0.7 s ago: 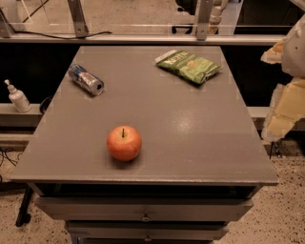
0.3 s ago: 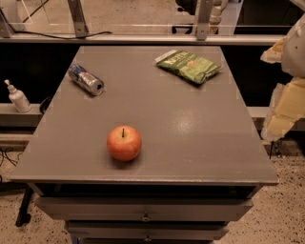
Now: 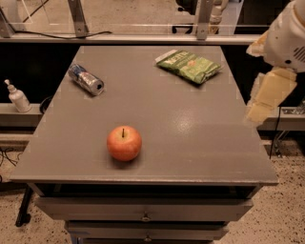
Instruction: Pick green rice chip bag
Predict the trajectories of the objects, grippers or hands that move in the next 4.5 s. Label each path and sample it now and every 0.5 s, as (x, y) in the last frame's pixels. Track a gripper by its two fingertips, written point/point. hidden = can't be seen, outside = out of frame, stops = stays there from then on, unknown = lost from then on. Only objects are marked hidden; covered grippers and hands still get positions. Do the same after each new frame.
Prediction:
green chip bag: (189, 66) (189, 66) (189, 66) (189, 66) (189, 66) (189, 66) (189, 66) (190, 64) (191, 61) (183, 56)
robot gripper: (250, 124)/(248, 51) (216, 98)/(226, 39) (201, 82)/(213, 38) (194, 71)/(205, 43) (188, 70)/(198, 50) (185, 74)/(192, 56) (187, 79)/(189, 64) (193, 70)/(193, 60) (198, 60)/(198, 56) (192, 55)/(192, 51)

